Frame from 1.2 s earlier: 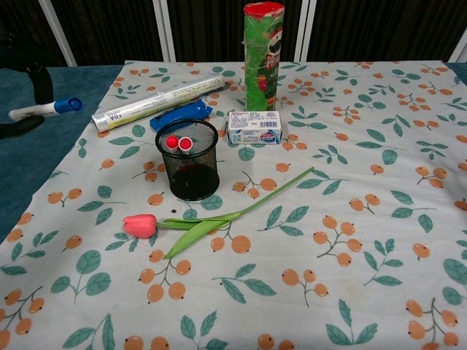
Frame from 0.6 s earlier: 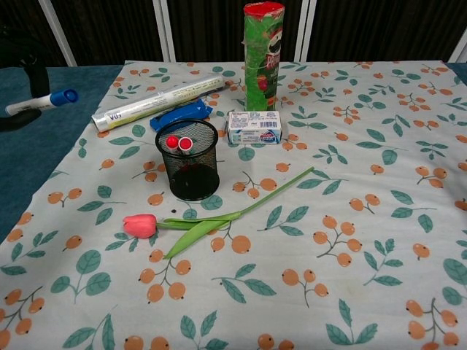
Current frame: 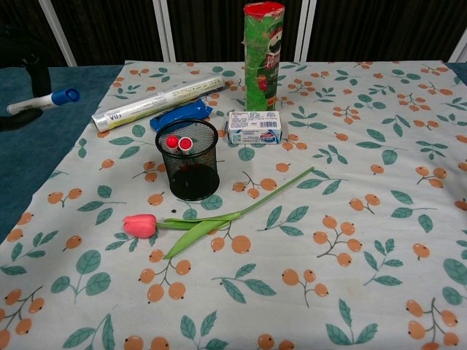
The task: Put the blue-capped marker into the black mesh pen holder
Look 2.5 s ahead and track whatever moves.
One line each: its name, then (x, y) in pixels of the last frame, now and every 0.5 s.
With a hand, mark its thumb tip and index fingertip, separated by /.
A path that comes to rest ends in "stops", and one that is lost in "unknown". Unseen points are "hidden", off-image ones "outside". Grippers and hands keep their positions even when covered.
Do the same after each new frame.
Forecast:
blue-capped white marker: (44, 102) (114, 89) (191, 86) (208, 112) (197, 151) (200, 147)
five-fingered robot hand: (39, 112)/(42, 96) (107, 101)/(111, 85) (184, 99)/(186, 84) (202, 111)/(210, 93) (191, 128)/(208, 104) (129, 95)/(149, 31)

